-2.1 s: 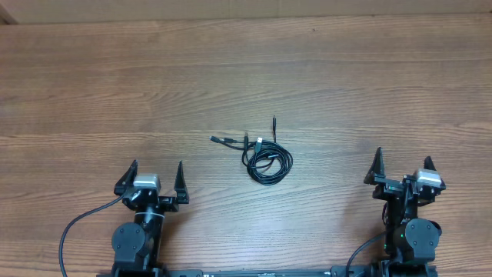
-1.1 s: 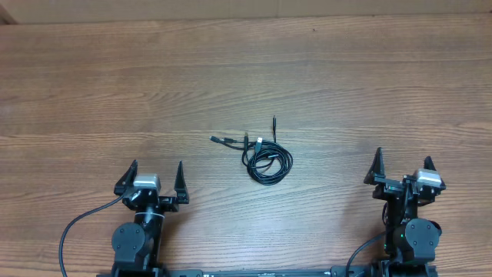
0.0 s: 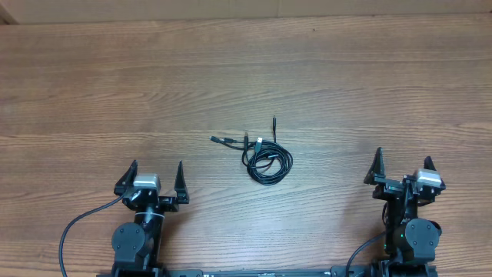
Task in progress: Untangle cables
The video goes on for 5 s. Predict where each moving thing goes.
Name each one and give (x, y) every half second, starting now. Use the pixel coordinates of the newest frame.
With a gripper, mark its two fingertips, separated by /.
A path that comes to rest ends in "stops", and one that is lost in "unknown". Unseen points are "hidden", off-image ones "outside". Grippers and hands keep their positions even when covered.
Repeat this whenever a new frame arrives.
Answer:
robot's left gripper: (136, 162)/(178, 163) (136, 162)/(178, 163) (136, 162)/(178, 163) (136, 162)/(178, 163) (115, 148)/(168, 152) (92, 23)/(157, 34) (139, 31)/(188, 39) (132, 65)/(179, 65) (148, 73)/(191, 72) (147, 73)/(190, 72) (152, 74)/(194, 76)
robot's right gripper: (381, 151)/(426, 158) (381, 151)/(426, 158) (386, 144)/(435, 144) (435, 43)/outside (379, 28)/(427, 34) (383, 32)/(433, 38) (366, 62)/(411, 68) (297, 144)/(333, 137) (289, 167)/(326, 165) (304, 171)/(305, 171) (303, 171)/(303, 171)

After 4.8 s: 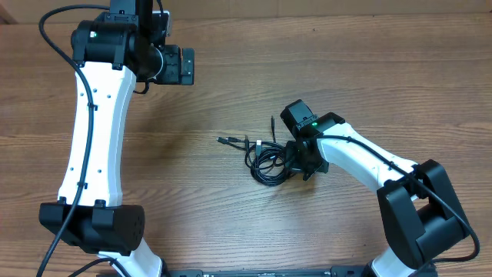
short black USB cable: (269, 158) (270, 154) (283, 148) (286, 156) (286, 156) (286, 156) (289, 150) (291, 140) (285, 128) (288, 129) (281, 129)
black cable with silver tip: (264, 158) (263, 154) (277, 148) (280, 154) (280, 154) (280, 154) (283, 147) (285, 134) (278, 118) (281, 118) (261, 115)
long black USB cable: (267, 161) (267, 157) (281, 151) (283, 155) (283, 155) (283, 155) (286, 150) (289, 142) (282, 130) (286, 131) (277, 129)
robot's left gripper: (147, 73)/(190, 72) (162, 74)/(202, 82) (192, 108)/(222, 118) (229, 139)/(249, 135) (236, 161)/(264, 142) (240, 156)/(265, 131) (264, 150)/(265, 150) (264, 104)/(264, 104) (266, 96)/(266, 96) (268, 96)/(268, 96) (217, 99)/(217, 99)
robot's right gripper: (304, 170)/(304, 170) (294, 150)/(294, 150) (304, 122)/(304, 122) (325, 124)/(325, 124) (327, 124)/(327, 124) (330, 125)/(330, 125) (332, 127)/(332, 127) (342, 130)/(344, 130) (284, 144)/(320, 139) (297, 144)/(297, 144) (319, 142)/(319, 142)

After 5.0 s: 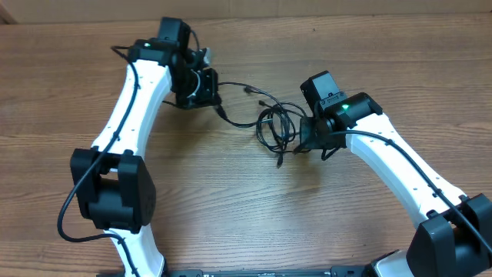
short black USB cable: (281, 129) (310, 128) (342, 126) (361, 135) (361, 140) (350, 139) (338, 138) (338, 138) (338, 139) (329, 137) (309, 108)
black cable with silver tip: (261, 115) (240, 112) (223, 104) (219, 105) (204, 106) (215, 118) (227, 131) (227, 131) (227, 132) (227, 127) (238, 107)
long black USB cable: (277, 129) (279, 125) (292, 116) (301, 123) (296, 132) (286, 142) (277, 152) (277, 152) (277, 152) (275, 146) (269, 116)
robot's left gripper: (217, 99)/(217, 99) (179, 108)/(179, 108) (118, 85)/(119, 85) (100, 84)/(100, 84) (69, 82)/(70, 82) (141, 75)/(142, 75) (150, 89)/(150, 89) (149, 89)/(150, 89) (150, 91)/(150, 91) (150, 91)/(150, 91) (151, 95)/(154, 95)
robot's right gripper: (319, 142)/(319, 142) (399, 135)/(399, 135) (454, 149)/(454, 149) (473, 159)/(473, 159) (470, 156)/(470, 156) (403, 124)/(403, 124) (384, 115)/(421, 132) (329, 117)/(367, 118) (290, 147)/(313, 129) (295, 120)/(295, 120) (294, 62)/(294, 62)

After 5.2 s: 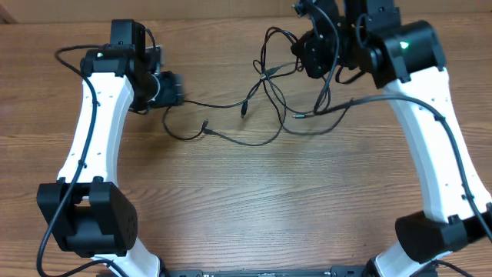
short black USB cable: (301, 96) (304, 115) (304, 115) (305, 115) (305, 117) (296, 114) (302, 104) (349, 96) (375, 89) (355, 83) (335, 80)
black cable with silver tip: (242, 99) (250, 104) (251, 104) (255, 102) (255, 102) (259, 98) (286, 95) (338, 100) (366, 103) (342, 99) (324, 96)
long black USB cable: (267, 104) (269, 109) (269, 110) (273, 108) (273, 108) (270, 107) (270, 103) (281, 95) (290, 90) stops
robot's left gripper: (158, 99)/(187, 95) (247, 66)/(268, 84) (217, 98)/(253, 93) (250, 118)/(276, 94) (266, 111)/(280, 103) (277, 96)/(277, 96) (196, 76)/(198, 76) (144, 79)/(147, 78) (119, 81)/(123, 80) (191, 86)/(203, 87) (246, 106)/(260, 110)
robot's right gripper: (299, 55)/(300, 55) (298, 70)/(298, 70) (300, 68)/(300, 68) (302, 64)/(303, 64) (303, 65)/(303, 65) (303, 66)/(303, 66) (355, 51)/(356, 51) (434, 56)/(435, 56) (475, 67)/(476, 67) (408, 60)/(408, 60) (384, 59)/(384, 59)

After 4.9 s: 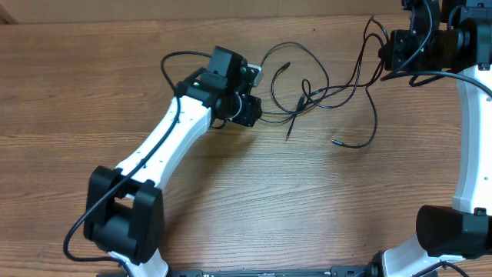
short black USB cable: (338, 81) (323, 77) (321, 77) (317, 77) (316, 76) (321, 79) (331, 106) (331, 116) (329, 123) (325, 127) (326, 128)
black cable with silver tip: (327, 96) (311, 97) (310, 97) (305, 99) (305, 97) (308, 93) (299, 97) (266, 82) (246, 73) stops
long black USB cable: (291, 90) (289, 88) (289, 88) (289, 88) (289, 88) (289, 88) (285, 89) (270, 93) (261, 95) stops
robot's left gripper: (244, 107)/(257, 111) (276, 90)/(301, 106) (294, 83)/(316, 103) (287, 89)/(307, 111) (294, 103)/(294, 104) (293, 105)/(294, 105) (293, 106)/(293, 106) (228, 65)/(228, 65) (217, 67)/(217, 67) (215, 68)/(215, 68) (215, 71)/(215, 71)
robot's right gripper: (384, 59)/(384, 59) (355, 63)/(355, 63) (350, 64)/(350, 64) (341, 66)/(341, 66) (340, 66)/(340, 66) (346, 47)/(346, 47) (347, 48)/(347, 48) (372, 66)/(393, 66) (333, 123)/(352, 121) (318, 116)/(348, 111) (317, 123)/(329, 120)

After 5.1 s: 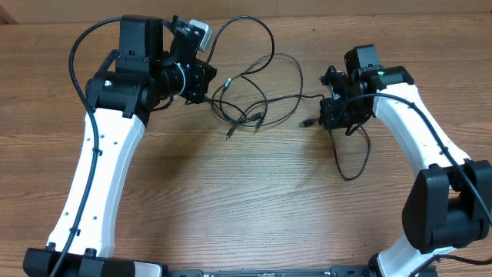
short black USB cable: (326, 129) (348, 93) (415, 76) hidden hidden (450, 154) stops
robot's left gripper: (214, 72)/(214, 72) (211, 73)/(211, 73) (211, 73)/(211, 73) (211, 73)/(211, 73) (211, 73)/(211, 73) (210, 73)/(211, 74) (210, 75)/(210, 75) (209, 75)/(209, 75) (210, 75)/(210, 76) (217, 77)/(218, 77) (202, 70)/(236, 85)
robot's right gripper: (324, 125)/(324, 125) (366, 30)/(366, 30) outside outside outside outside (490, 143)/outside (427, 53)/(466, 68) (297, 58)/(326, 53) (251, 73)/(268, 67) (259, 70)/(259, 70)

